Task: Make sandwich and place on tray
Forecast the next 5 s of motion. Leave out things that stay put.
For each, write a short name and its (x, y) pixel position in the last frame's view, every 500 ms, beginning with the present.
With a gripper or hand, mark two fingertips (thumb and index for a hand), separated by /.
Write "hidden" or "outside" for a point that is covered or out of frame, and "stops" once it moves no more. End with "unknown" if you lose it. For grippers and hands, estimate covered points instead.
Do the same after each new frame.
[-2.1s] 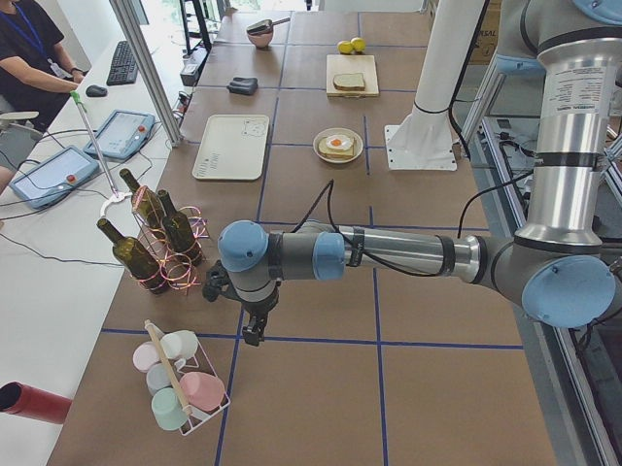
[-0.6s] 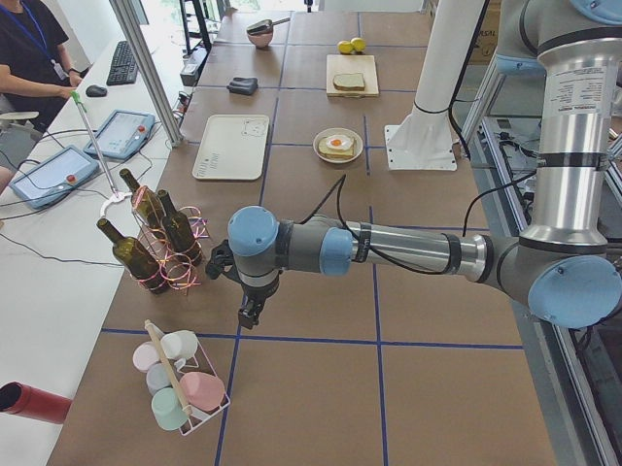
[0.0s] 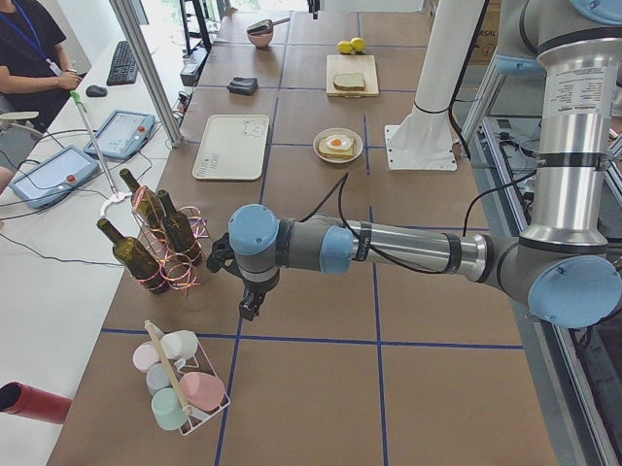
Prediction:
plain bread slice: (349, 82) (349, 82) (349, 82) (349, 82) (349, 82) (349, 82) (349, 81) (349, 81) (348, 83) (343, 94) (339, 113)
hand on the left: (76, 77)/(81, 83) (75, 85)/(76, 90) (75, 84)/(77, 89) (76, 81)/(79, 86) (78, 75)/(83, 79) (77, 79)/(82, 83) (77, 79)/(81, 83) (77, 79)/(80, 84) (76, 81)/(79, 86) (74, 85)/(75, 91) (70, 90)/(72, 96)
robot's left gripper: (255, 312)/(273, 281) (254, 308)/(273, 277) (249, 302)/(269, 272) (249, 298)/(269, 269) (249, 298)/(269, 269) stops
robot's right gripper: (317, 23)/(313, 17) (321, 37)/(319, 31) (327, 57)/(327, 50) (337, 74)/(338, 67) (344, 80)/(345, 73) (348, 80)/(348, 74) (349, 80)/(349, 77) (349, 80)/(350, 79) (349, 78)/(349, 77) (343, 86)/(343, 85) (339, 111)/(339, 111)

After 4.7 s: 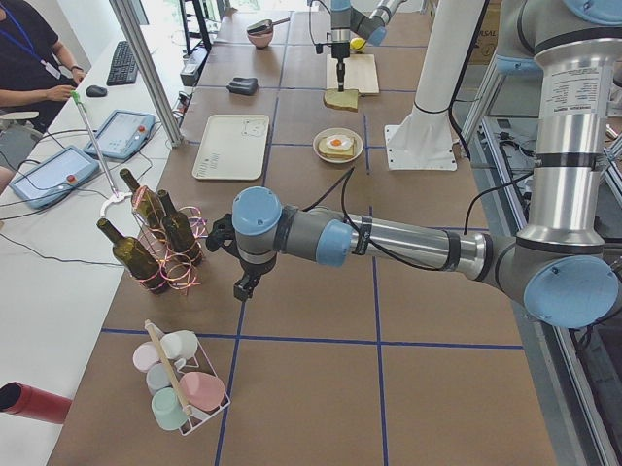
plain bread slice: (341, 99) (338, 123) (337, 134) (337, 138) (336, 141) (336, 141) (336, 141) hidden hidden hidden hidden
hand on the left: (73, 87)/(74, 93) (69, 92)/(70, 97) (67, 93)/(69, 99) (67, 93)/(70, 98) (67, 93)/(70, 98) (67, 94)/(70, 98) (67, 94)/(70, 98) (64, 92)/(67, 97) (59, 88)/(62, 95) (55, 86)/(59, 93) (61, 90)/(64, 96)
hand on the right: (75, 80)/(78, 84) (64, 83)/(60, 87) (61, 84)/(55, 88) (63, 83)/(57, 87) (64, 83)/(58, 86) outside outside outside outside (36, 42)/(27, 43) outside
robot's left gripper: (248, 294)/(269, 265) (248, 292)/(268, 263) (247, 289)/(268, 261) (247, 288)/(268, 260) (247, 288)/(268, 260) (249, 283)/(268, 253) (257, 252)/(270, 223) (283, 217)/(290, 190) (300, 186)/(304, 163) (309, 168)/(311, 147) (319, 158)/(321, 141)
robot's right gripper: (341, 95)/(342, 95) (338, 120)/(338, 120) (336, 133)/(336, 133) (336, 136)/(336, 135) (336, 136)/(336, 134) (335, 130)/(335, 126) (325, 111)/(327, 107) (314, 95)/(317, 91) (313, 82)/(315, 77) (316, 76)/(317, 69) (316, 72)/(317, 66)

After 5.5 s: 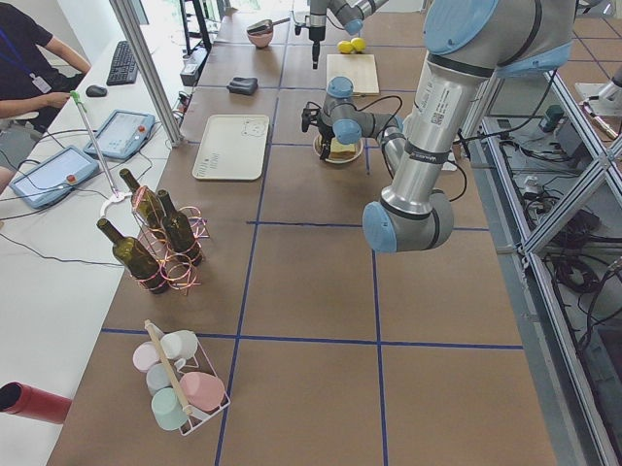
plain bread slice: (336, 141) (336, 141) (336, 141) (336, 141) (337, 141) (340, 139) (338, 136) (329, 130) (320, 124) (291, 128) (267, 131)
round white plate: (338, 146) (338, 146) (338, 146) (338, 146) (339, 146) (341, 145) (339, 142) (330, 136) (321, 129) (292, 132) (268, 136)
bread slice with fried egg: (337, 146) (337, 146) (337, 146) (337, 146) (338, 146) (341, 145) (338, 142) (329, 136) (320, 129) (291, 132) (267, 136)
hand on the right: outside outside outside outside outside outside outside outside outside (64, 72)/(70, 78) (86, 60)/(93, 61)
robot's left gripper: (322, 159)/(323, 145) (329, 165)/(329, 152) (336, 168)/(336, 157) (338, 170)/(339, 160) (340, 170)/(341, 162) (341, 168)/(342, 163) (346, 159)/(346, 158) (345, 146)/(345, 145) (327, 142)/(327, 141) (296, 147)/(296, 146) (271, 153)/(271, 152)

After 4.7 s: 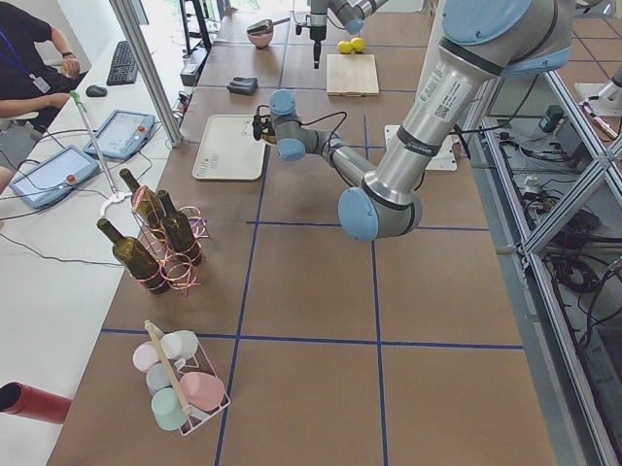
plain bread slice: (278, 129) (260, 132) (248, 133) (240, 134) (236, 134) stops
round white plate: (279, 134) (261, 137) (249, 138) (241, 139) (237, 139) stops
bread slice with fried egg: (278, 134) (260, 137) (248, 138) (240, 139) (236, 139) stops
hand on the right: (64, 72)/(70, 78) (103, 51)/(111, 48) (118, 43)/(126, 38) stops
robot's left gripper: (284, 150)/(285, 149) (264, 155)/(264, 154) (251, 155)/(251, 154) (244, 156)/(244, 155) (240, 158)/(240, 157) (240, 157)/(239, 153) (243, 164)/(243, 145) (252, 191)/(257, 168) (273, 231)/(284, 207) (271, 282)/(288, 256) (274, 319)/(290, 288)
robot's right gripper: (318, 72)/(318, 66) (318, 72)/(319, 66) (319, 72)/(320, 67) (319, 72)/(320, 67) (319, 72)/(320, 66) (319, 71)/(320, 66) (313, 61)/(315, 57) (306, 46)/(308, 41) (307, 22)/(307, 14) (319, 8)/outside (324, 5)/outside

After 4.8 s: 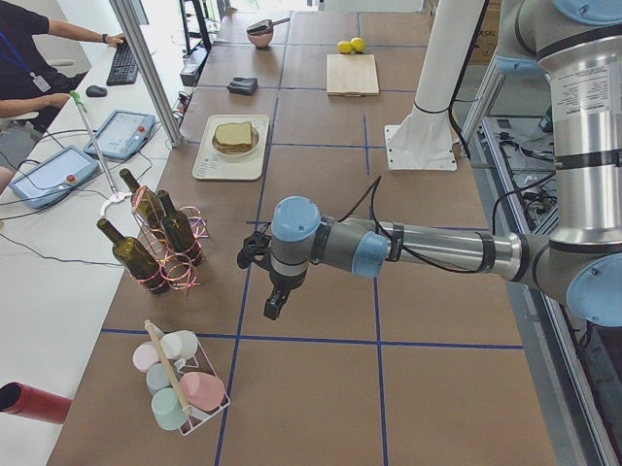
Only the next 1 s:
robot's left gripper: (275, 315)/(291, 285) (283, 326)/(296, 292) (289, 330)/(301, 296)

